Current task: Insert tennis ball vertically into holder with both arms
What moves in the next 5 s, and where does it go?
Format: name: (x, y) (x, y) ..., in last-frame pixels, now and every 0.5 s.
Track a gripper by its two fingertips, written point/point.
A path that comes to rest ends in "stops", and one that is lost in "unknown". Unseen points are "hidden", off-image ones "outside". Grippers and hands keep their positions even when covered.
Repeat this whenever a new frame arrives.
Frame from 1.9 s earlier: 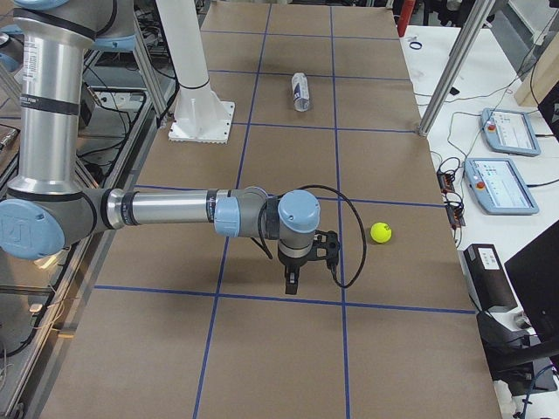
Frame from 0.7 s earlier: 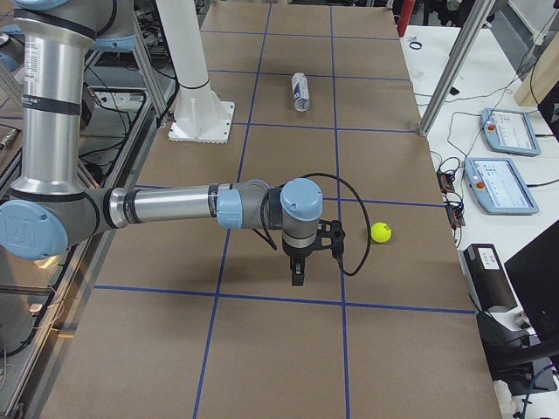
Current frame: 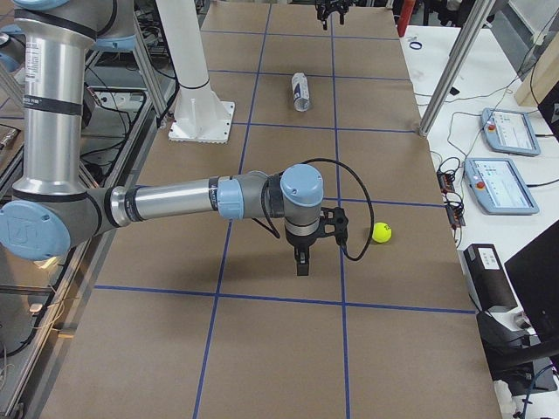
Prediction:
robot's left gripper: (339, 26)/(323, 31) (326, 55)/(308, 59) (318, 79)/(299, 83) (315, 91)/(296, 94) (316, 96)/(297, 99) (314, 98)/(296, 100) (311, 100)/(293, 102) (311, 101)/(293, 103) (310, 102)/(292, 104) (308, 103)/(293, 104) (315, 92)/(300, 95)

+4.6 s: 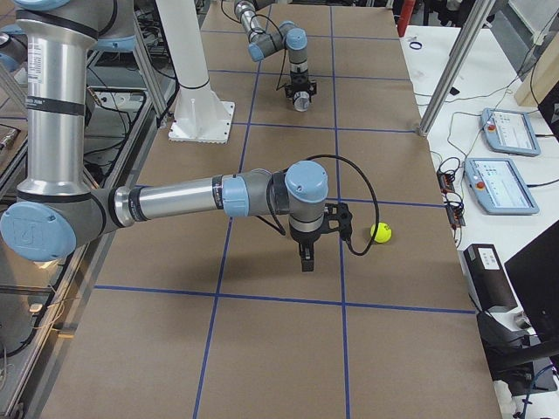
clear tennis ball can: (300, 92) (307, 83) (314, 75) (321, 68) (328, 77) (334, 85) (332, 88) (329, 92) (327, 95) stops
robot's left gripper: (308, 102)/(293, 104) (319, 86)/(304, 90) (333, 63)/(319, 72) (335, 51)/(322, 59) (342, 54)/(331, 59) (343, 63)/(332, 67) (338, 68)/(326, 73) (337, 70)/(325, 76) (335, 73)/(323, 79) stops

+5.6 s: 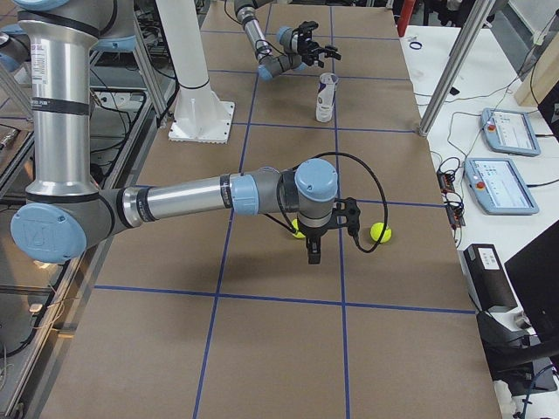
yellow tennis ball: (300, 228) (300, 228) (300, 228) (300, 228) (300, 228) (300, 228) (300, 228) (300, 228) (300, 228) (306, 212) (314, 194)
robot's left gripper: (338, 58)/(323, 65) (341, 51)/(327, 58) (327, 68)/(314, 74) (323, 78)/(311, 83) (323, 78)/(311, 84) (323, 78)/(311, 84) (323, 79)/(311, 84) (322, 79)/(311, 85) (322, 79)/(311, 85) (323, 79)/(311, 85) (320, 83)/(308, 90)
robot's right gripper: (311, 228)/(313, 258) (313, 226)/(314, 255) (314, 227)/(314, 257) (321, 213)/(320, 241) (319, 197)/(319, 221) (310, 201)/(310, 224) (305, 206)/(306, 227) (302, 214)/(304, 235) (301, 219)/(303, 237) (303, 212)/(305, 227) (314, 188)/(317, 203)

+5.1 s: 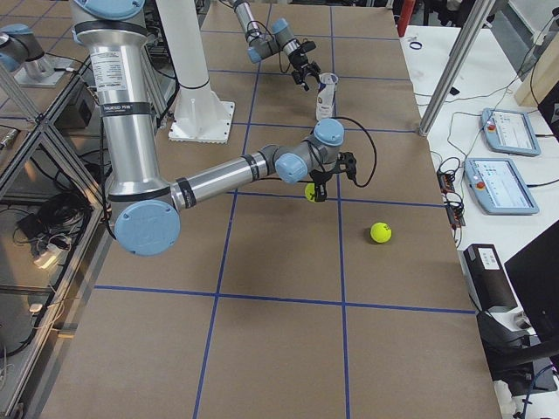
yellow tennis ball: (314, 192) (321, 176) (327, 162) (333, 148) (334, 139) (335, 130) (336, 122) (333, 101) (329, 79) (325, 58) (332, 56)
robot's left gripper: (319, 84)/(307, 91) (319, 90)/(306, 98) (321, 92)/(309, 100) (325, 94)/(313, 104) (326, 95)/(315, 105) (327, 97)/(316, 107) (328, 99)/(317, 109) (329, 102)/(318, 111) (331, 103)/(320, 113) stops
robot's right gripper: (316, 185)/(318, 201) (326, 164)/(328, 179) (333, 147)/(334, 162) (336, 139)/(337, 155) (337, 136)/(338, 152) (337, 127)/(339, 142) (338, 115)/(339, 130) (336, 96)/(337, 111) (330, 68)/(330, 83) (327, 51)/(326, 66) (333, 50)/(333, 64)

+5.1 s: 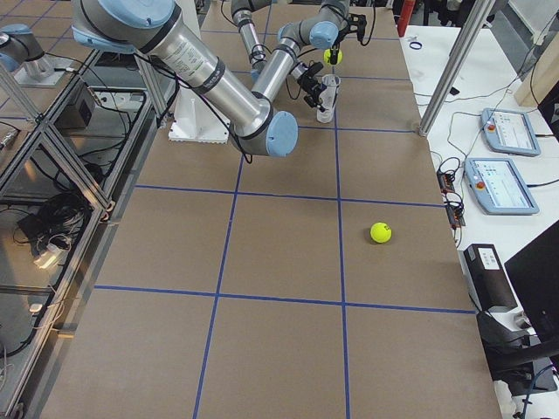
yellow tennis ball: (333, 56) (336, 61) (339, 67) (336, 73) (333, 79) (329, 94) (327, 105) (325, 113) stops
robot's right gripper: (334, 51)/(333, 65) (338, 58)/(337, 71) (340, 62)/(339, 75) (337, 66)/(336, 79) (336, 66)/(335, 80) (336, 60)/(335, 78) (345, 61)/(344, 80) (358, 75)/(359, 93) (374, 99)/(378, 117) (389, 130)/(396, 147) (404, 165)/(415, 182)

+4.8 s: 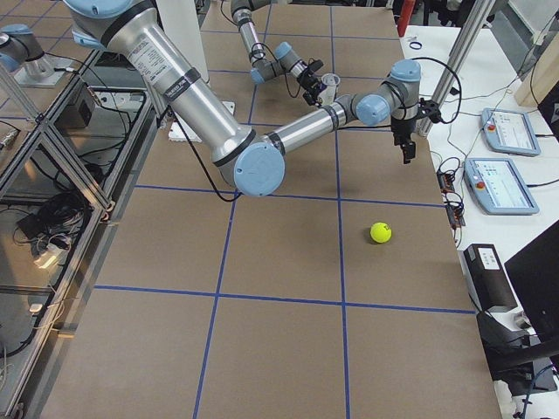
yellow tennis ball: (381, 232) (381, 232) (381, 232) (381, 233) (382, 234) (391, 222) (389, 189) (372, 142) (355, 94) (342, 75) (333, 72)
robot's right gripper: (397, 146)/(406, 163) (402, 187)/(415, 204) (388, 213)/(402, 229) (378, 223)/(392, 238) (375, 226)/(390, 242) (384, 226)/(395, 238) (400, 178)/(408, 192) (383, 117)/(387, 130) (357, 79)/(358, 92) (339, 72)/(340, 85) (333, 68)/(334, 80)

